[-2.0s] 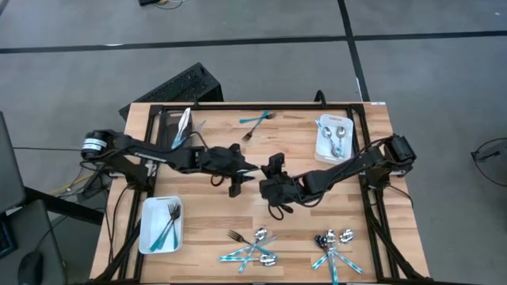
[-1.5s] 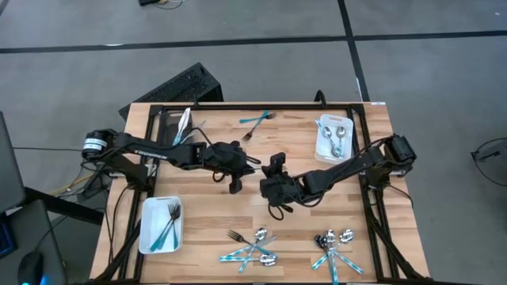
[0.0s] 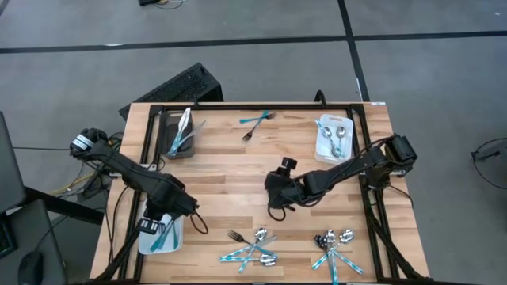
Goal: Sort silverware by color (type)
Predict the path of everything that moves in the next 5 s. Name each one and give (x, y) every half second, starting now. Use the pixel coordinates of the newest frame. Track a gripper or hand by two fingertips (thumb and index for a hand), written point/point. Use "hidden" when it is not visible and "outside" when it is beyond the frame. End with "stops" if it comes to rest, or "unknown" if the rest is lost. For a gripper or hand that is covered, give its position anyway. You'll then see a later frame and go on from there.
fork with teal handle: (330, 260) (330, 260) (330, 260) (330, 260) (330, 260) (330, 260) (328, 261) (321, 263) (320, 257) stops
spoon with blue patterned handle: (339, 254) (339, 254) (339, 254) (339, 254) (339, 254) (339, 254) (338, 253) (330, 243) (322, 227) (318, 221) (317, 221)
robot's left gripper: (154, 213)/(153, 216) (152, 207)/(151, 214) (170, 198)/(170, 206) (203, 196)/(203, 204) (238, 196)/(238, 204) (237, 188)/(238, 196) (236, 188)/(237, 196) (236, 188)/(237, 196) (234, 188)/(235, 195) (234, 187)/(235, 194) (234, 181)/(235, 189)
robot's right gripper: (267, 181)/(271, 171) (270, 187)/(273, 176) (295, 218)/(297, 207) (337, 234)/(341, 225) (340, 245)/(346, 238) (345, 246)/(353, 244) (337, 245)/(343, 244) (326, 228)/(332, 226) (320, 208)/(323, 203) (324, 210)/(323, 204) (310, 215)/(309, 212)

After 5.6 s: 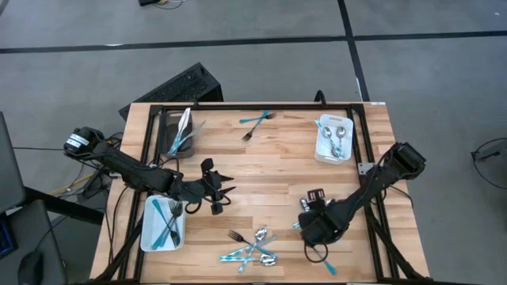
spoon with blue patterned handle: (316, 222) (316, 222) (316, 222) (316, 222) (316, 222) (316, 222) (316, 222) (317, 224) (322, 233) (318, 236) hidden
robot's right gripper: (316, 218)/(314, 207) (312, 223)/(310, 213) (315, 223)/(313, 216) (315, 218)/(313, 212) (311, 224)/(308, 216) (311, 225)/(309, 218) (311, 226)/(308, 220) (310, 224)/(308, 219) (303, 216)/(302, 215) (309, 205)/(311, 198) (315, 212)/(320, 204)

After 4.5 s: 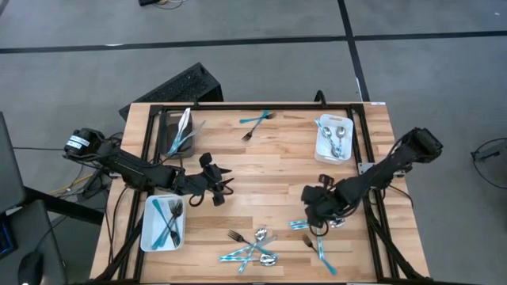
spoon with blue patterned handle: (318, 236) hidden hidden hidden (334, 131) (333, 130) (333, 129) stops
spoon with blue patterned handle: (313, 219) (309, 212) (306, 204) (306, 196) (312, 188) (314, 185) (314, 185) (314, 185) (311, 180) (308, 175) (310, 159)
white plastic bin with handle slots: (334, 139) (334, 139) (334, 139) (335, 137) (336, 130) stops
robot's left gripper: (232, 171)/(234, 178) (232, 170)/(234, 176) (232, 168)/(234, 175) (232, 168)/(234, 174) (231, 157)/(234, 163) (231, 156)/(234, 161) (231, 157)/(234, 162) (231, 156)/(234, 162) (230, 154)/(233, 159) stops
robot's right gripper: (309, 205)/(311, 198) (315, 212)/(320, 204) (310, 204)/(310, 204) (311, 148)/(312, 147) (335, 102)/(335, 102) (334, 97)/(334, 97) (333, 115)/(336, 113) (313, 136)/(318, 129) (313, 184)/(312, 177) (316, 191)/(315, 186) (302, 158)/(303, 157)

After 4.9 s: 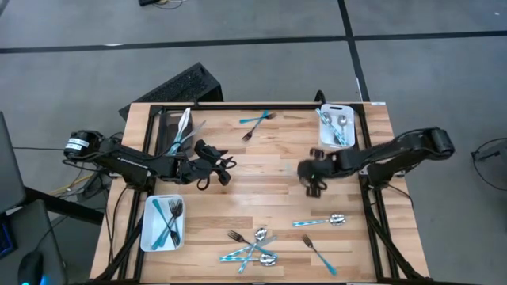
spoon with blue patterned handle: (306, 170) (327, 116) (332, 125) stops
robot's left gripper: (228, 151)/(232, 156) (231, 154)/(235, 158) (229, 150)/(233, 154) (231, 154)/(235, 158) (236, 163)/(239, 168) (235, 163)/(238, 169) (233, 163)/(236, 169) (234, 179)/(236, 185) (233, 185)/(235, 192) (232, 173)/(235, 179) (234, 163)/(237, 169)
robot's right gripper: (302, 175)/(303, 173) (329, 116)/(330, 116) (333, 126)/(339, 121) (316, 153)/(320, 147) (310, 186)/(312, 181) (312, 202)/(316, 197) (306, 208)/(310, 203) (307, 221)/(308, 215) (309, 221)/(311, 212) (324, 227)/(325, 218) (321, 227)/(321, 217)

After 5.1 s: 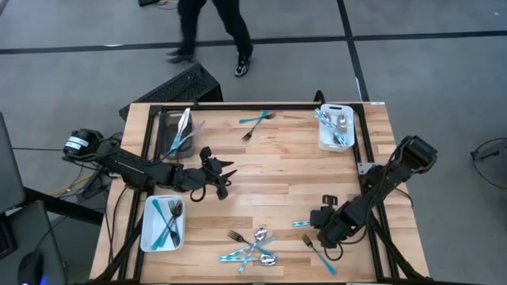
fork with teal handle: (257, 118) (257, 118) (257, 118) (257, 118) (257, 118) (257, 118) (257, 118) (257, 118) (257, 118) (257, 118) (269, 117)
spoon with blue patterned handle: (319, 221) (309, 187) (334, 114) (334, 109) (330, 115) stops
hand on the right: outside outside outside outside outside outside outside (274, 283)/(273, 272) (280, 273)/(280, 262) (290, 258)/(291, 245) (309, 265)/(312, 252)
robot's left gripper: (234, 163)/(237, 169) (239, 170)/(241, 176) (237, 160)/(240, 166) (234, 157)/(238, 163) (229, 158)/(233, 164) (231, 163)/(234, 169) (232, 152)/(236, 157) (229, 156)/(232, 161) (224, 152)/(228, 157) stops
robot's right gripper: (321, 226)/(322, 217) (307, 184)/(308, 183) (336, 117)/(338, 116) (339, 112)/(341, 111) (330, 118)/(337, 115) (314, 149)/(320, 143) (280, 150)/(284, 142) (255, 129)/(257, 121) (257, 124)/(255, 118) (266, 118)/(265, 113) (285, 124)/(285, 120)

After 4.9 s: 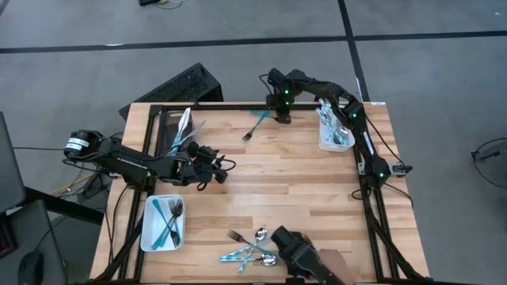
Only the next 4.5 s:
fork with teal handle: (268, 116) (276, 120) (278, 121) (278, 123) (276, 135) (268, 150) (265, 160) (266, 165) stops
hand on the right: (309, 264)/(311, 251) (312, 269)/(314, 257) (303, 276)/(307, 265) (303, 277)/(307, 265) outside outside outside outside outside outside
robot's left gripper: (220, 151)/(225, 155) (219, 151)/(223, 156) (217, 151)/(222, 156) (216, 151)/(221, 155) (217, 162)/(222, 166) (230, 166)/(234, 171) (225, 174)/(229, 178) (224, 175)/(227, 179) (218, 183)/(222, 188) (216, 180)/(220, 185)
robot's right gripper: (281, 121)/(280, 117) (285, 123)/(286, 119) (280, 124)/(281, 120) (282, 125)/(282, 125) (269, 132)/(269, 132) (250, 158)/(250, 158) (253, 163)/(253, 159) (269, 167)/(271, 163) (287, 174)/(288, 170) (294, 170)/(296, 167)

